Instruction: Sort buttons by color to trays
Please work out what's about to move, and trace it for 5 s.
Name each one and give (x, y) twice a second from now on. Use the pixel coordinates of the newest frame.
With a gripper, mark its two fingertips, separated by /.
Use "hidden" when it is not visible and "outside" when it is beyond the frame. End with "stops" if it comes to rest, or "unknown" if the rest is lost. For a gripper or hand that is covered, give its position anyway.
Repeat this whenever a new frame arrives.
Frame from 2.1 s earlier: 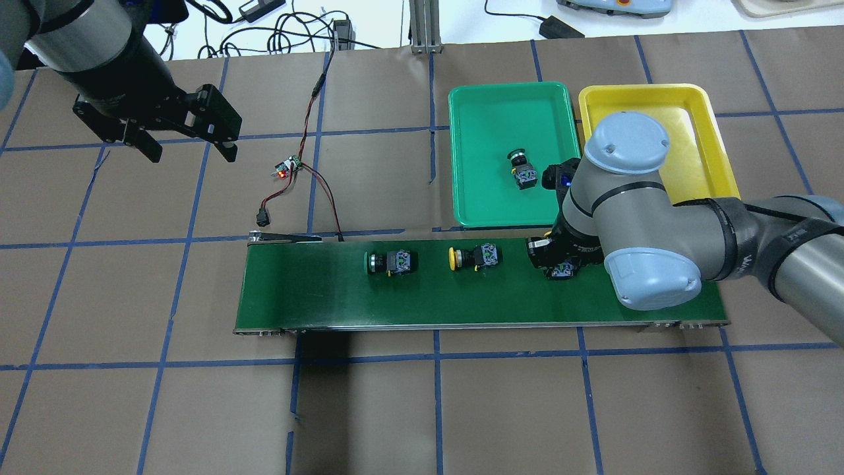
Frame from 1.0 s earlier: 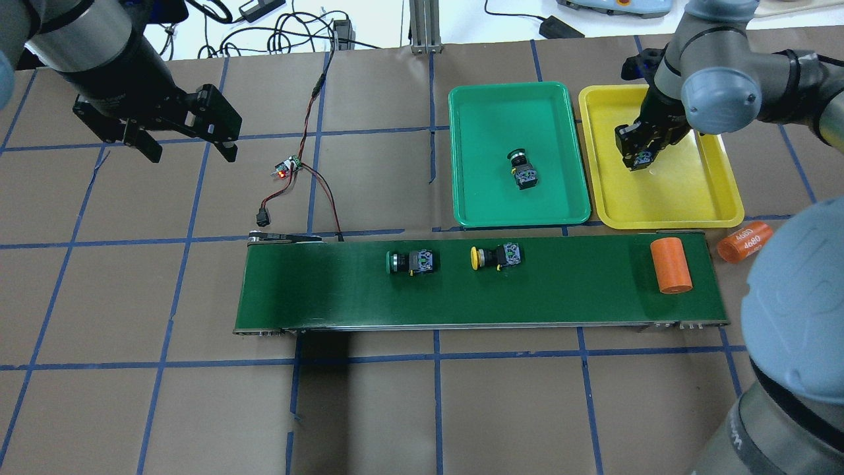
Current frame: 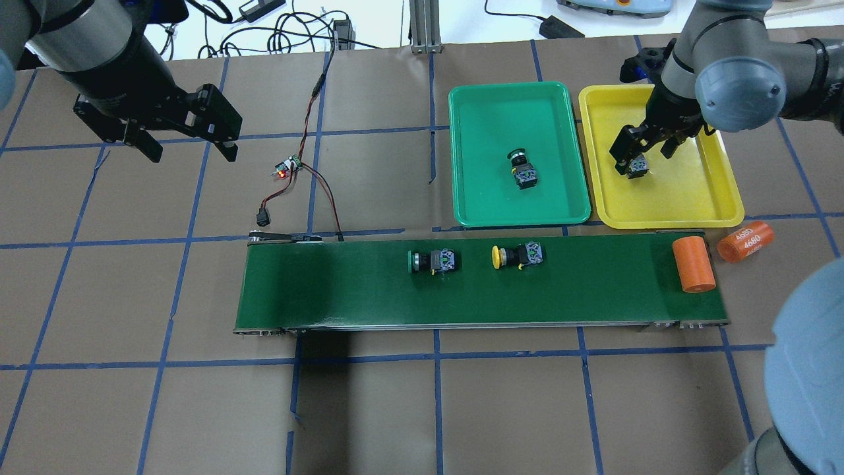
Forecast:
yellow push button: (517, 255) (529, 255) (539, 255) (548, 255) (558, 255) (568, 255) (577, 256) (586, 228) (593, 188) (605, 162) (634, 181)
green push button: (433, 261) (443, 261) (454, 261) (464, 261) (474, 261) (483, 260) (494, 261) (504, 261) (514, 260) (523, 260) (534, 259)
plain orange cylinder: (694, 264) (702, 264) (694, 264) (685, 265) (667, 266) (646, 266) (630, 267) (632, 267) (642, 266) (653, 265) (664, 265)
robot's right gripper: (621, 170)/(663, 156) (606, 236)/(650, 216) (600, 265)/(637, 238) (613, 273)/(622, 230) (604, 265)/(600, 219) (585, 261)/(580, 216) (589, 269)/(582, 232) (597, 260)/(592, 237) (600, 214)/(596, 191) (622, 159)/(618, 138) (671, 162)/(665, 141)

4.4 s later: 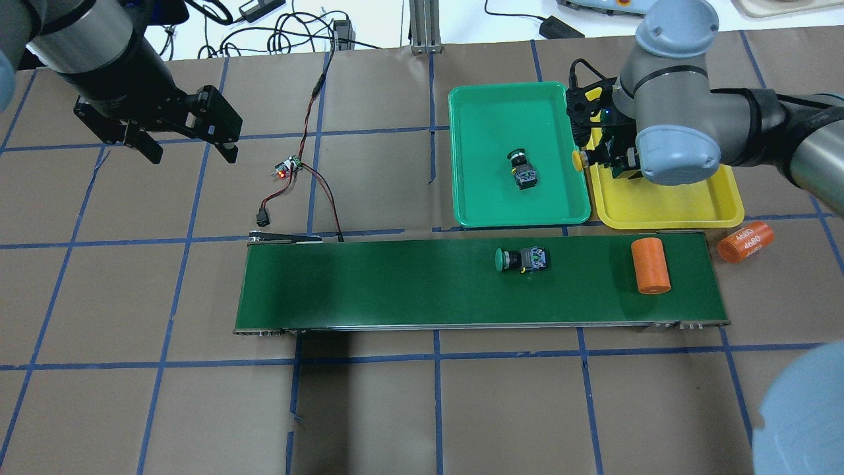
yellow push button: (599, 157) (627, 176) (655, 196) (669, 205) (669, 205) hidden hidden hidden hidden (669, 205) (669, 205)
green push button: (521, 260) (532, 259) (542, 259) (553, 258) (565, 257) (575, 258) (581, 261) (578, 248) (561, 202) (542, 138) (559, 151)
plain orange cylinder: (650, 265) (661, 265) (673, 264) (684, 264) (694, 265) hidden hidden (749, 286) (767, 275) (789, 265) (792, 263)
robot's right gripper: (610, 167)/(606, 145) (665, 159)/(660, 139) (672, 174)/(662, 140) (642, 198)/(633, 158) (613, 250)/(604, 206) (604, 276)/(597, 233) (600, 269)/(596, 248) (592, 246)/(589, 225) (559, 163)/(557, 143) (549, 141)/(546, 112) (534, 139)/(534, 95)

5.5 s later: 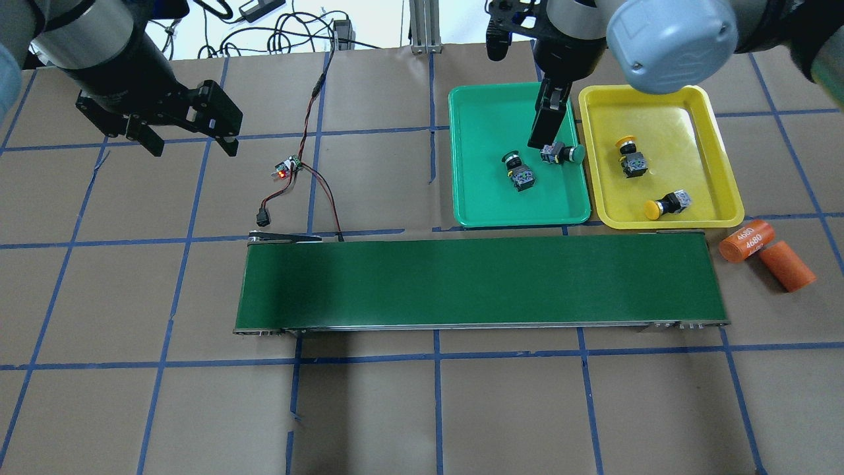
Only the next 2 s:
robot's right gripper: (534, 145)/(546, 96) (527, 167)/(557, 120) (526, 158)/(573, 121) (521, 146)/(585, 128) (519, 141)/(588, 136)

